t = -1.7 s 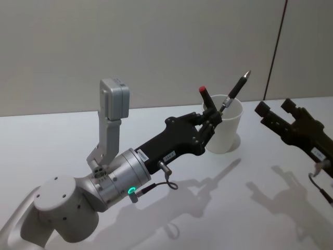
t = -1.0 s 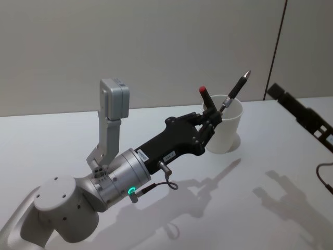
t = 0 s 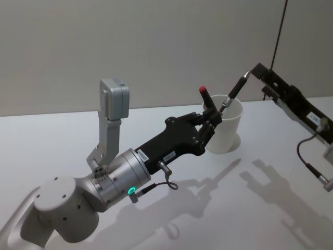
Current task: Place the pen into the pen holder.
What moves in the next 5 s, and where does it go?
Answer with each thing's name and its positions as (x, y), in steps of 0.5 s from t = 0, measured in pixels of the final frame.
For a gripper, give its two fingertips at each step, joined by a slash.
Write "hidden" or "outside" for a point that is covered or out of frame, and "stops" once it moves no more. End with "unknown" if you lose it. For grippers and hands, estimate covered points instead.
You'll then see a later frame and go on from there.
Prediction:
robot's right gripper: (258, 67)/(268, 85) (246, 67)/(258, 85) (239, 68)/(252, 85) (232, 67)/(245, 85) (225, 73)/(239, 89) (223, 74)/(238, 90) (219, 71)/(233, 87) (218, 71)/(230, 84) (222, 75)/(227, 81) (224, 77)/(226, 80) (224, 77)/(226, 80)

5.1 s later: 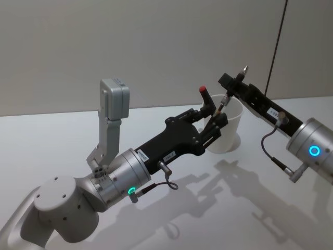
black pen with silver tip: (225, 101) (225, 101) (228, 99) (243, 94) (259, 87) (261, 76) (253, 70) (234, 77) (222, 100) (220, 116) (222, 121)
robot's left gripper: (213, 111)/(224, 118) (207, 106)/(231, 123) stops
robot's right gripper: (224, 77)/(226, 80) (224, 77)/(226, 80) (226, 76)/(228, 78) (243, 69)/(245, 71) (260, 62)/(262, 63) (265, 47)/(268, 47) (251, 44)/(255, 42) (227, 55)/(231, 52) (211, 68)/(216, 65) (200, 76)/(216, 64) (197, 77)/(225, 59)

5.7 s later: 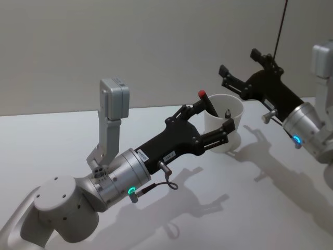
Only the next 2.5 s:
robot's left gripper: (205, 106)/(233, 124) (205, 106)/(233, 124) (192, 105)/(222, 122) (171, 100)/(202, 117) (147, 91)/(180, 109) (138, 88)/(172, 105)
robot's right gripper: (221, 68)/(251, 52) (233, 67)/(265, 51) (237, 79)/(270, 65) (246, 100)/(280, 87) (256, 115)/(291, 104) (256, 116)/(292, 104)

